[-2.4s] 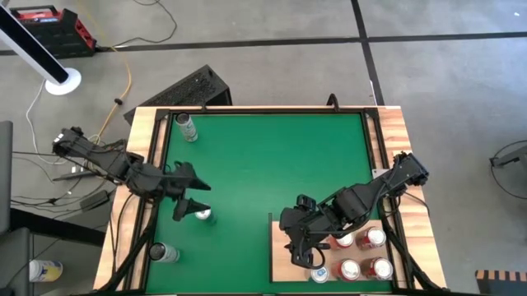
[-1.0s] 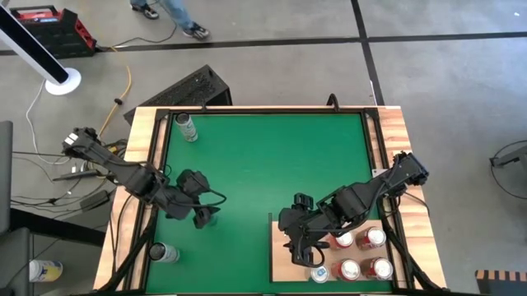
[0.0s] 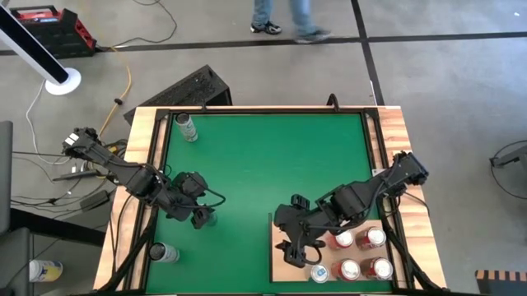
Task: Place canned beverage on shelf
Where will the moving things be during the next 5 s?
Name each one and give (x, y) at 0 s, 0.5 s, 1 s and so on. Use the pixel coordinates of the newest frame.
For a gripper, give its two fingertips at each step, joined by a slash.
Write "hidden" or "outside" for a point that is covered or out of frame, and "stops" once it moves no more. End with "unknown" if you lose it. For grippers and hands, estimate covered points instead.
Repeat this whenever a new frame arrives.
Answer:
robot's left gripper: (207, 196)/(214, 210) (201, 191)/(210, 206) (202, 196)/(210, 212) (201, 199)/(212, 218) (194, 202)/(208, 218) (199, 204)/(214, 219) (202, 205)/(214, 219) (204, 206)/(211, 217) (204, 203)/(209, 215) (210, 211)/(209, 224) (214, 213)/(209, 226)

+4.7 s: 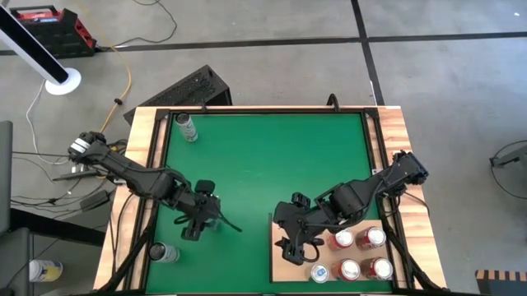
robot's left gripper: (214, 212)/(210, 226) (215, 212)/(209, 225) (216, 212)/(208, 225) (214, 209)/(207, 221) (214, 209)/(207, 221) (216, 208)/(207, 223) (220, 207)/(214, 225) (211, 200)/(214, 217) (211, 201)/(213, 221) (211, 196)/(214, 217) (210, 203)/(212, 224)
robot's right gripper: (275, 244)/(279, 224) (273, 242)/(278, 223) (273, 240)/(276, 220) (272, 238)/(275, 218) stops

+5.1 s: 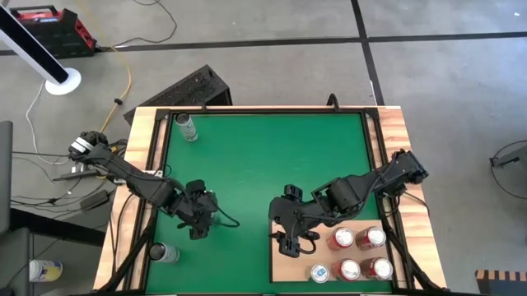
slim blue and silver can: (211, 216) (211, 216) (226, 201) (272, 188) (298, 217) (298, 234) (300, 240) (299, 239) stops
robot's left gripper: (211, 203)/(212, 224) (211, 209)/(211, 222) (225, 191)/(225, 204) (268, 176)/(268, 190) (298, 205)/(296, 220) (300, 223)/(298, 237) (299, 227)/(298, 242) (298, 228)/(297, 242) stops
robot's right gripper: (269, 236)/(272, 215) (269, 236)/(272, 215) (282, 231)/(286, 211) (308, 228)/(315, 209) (319, 235)/(327, 216) (319, 234)/(327, 215) (315, 227)/(322, 207) (318, 217)/(325, 197) (319, 205)/(326, 186) stops

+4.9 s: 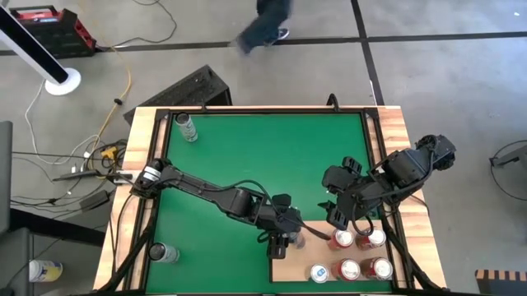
robot's left gripper: (295, 226)/(294, 241) (296, 226)/(294, 243) (298, 227)/(296, 244) (296, 225)/(293, 243) (256, 185)/(255, 204) (226, 173)/(227, 190) (223, 175)/(223, 190) stops
robot's right gripper: (319, 205)/(325, 186) (318, 205)/(325, 186) (315, 210)/(321, 191) (318, 220)/(323, 201) (303, 240)/(307, 218) (297, 242)/(303, 222) (288, 236)/(295, 217) (290, 234)/(299, 213) (289, 239)/(299, 219) stops

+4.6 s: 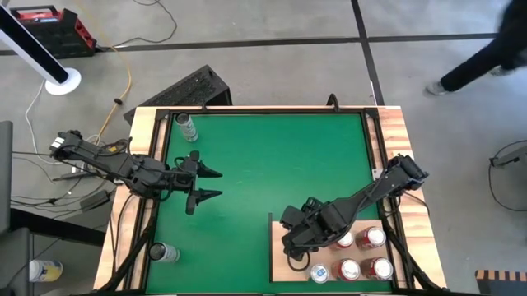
robot's right gripper: (289, 239)/(299, 220) (290, 239)/(299, 221) (301, 239)/(306, 224) (313, 250)/(315, 234) (312, 248)/(313, 232) (313, 251)/(314, 230) (315, 248)/(316, 227) (319, 281)/(321, 258) outside/(319, 272) (321, 287)/(318, 263) (320, 285)/(318, 261)

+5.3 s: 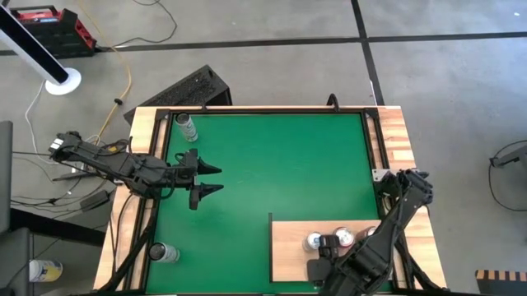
robot's right gripper: (321, 285)/(319, 262) (319, 284)/(318, 261) (318, 281)/(318, 263) (314, 278)/(316, 260) stops

